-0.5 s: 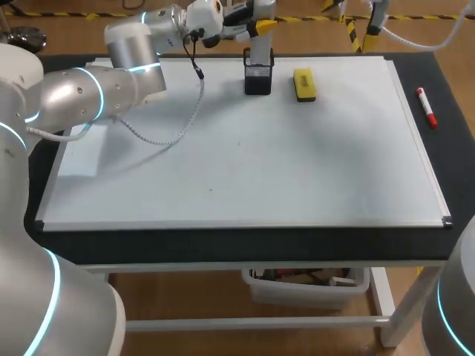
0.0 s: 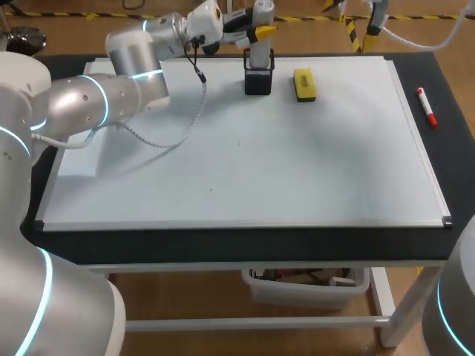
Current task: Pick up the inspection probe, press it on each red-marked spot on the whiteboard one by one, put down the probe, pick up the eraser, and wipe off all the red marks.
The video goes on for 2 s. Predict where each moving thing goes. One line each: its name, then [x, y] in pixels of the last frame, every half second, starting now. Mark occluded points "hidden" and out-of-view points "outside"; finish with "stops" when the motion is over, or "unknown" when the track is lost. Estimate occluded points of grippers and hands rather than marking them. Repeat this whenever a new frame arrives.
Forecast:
white inspection probe: [261, 39] [261, 45] [261, 50] stops
robot's left gripper: [270, 17] [270, 23] [270, 29] [269, 31] [267, 32]

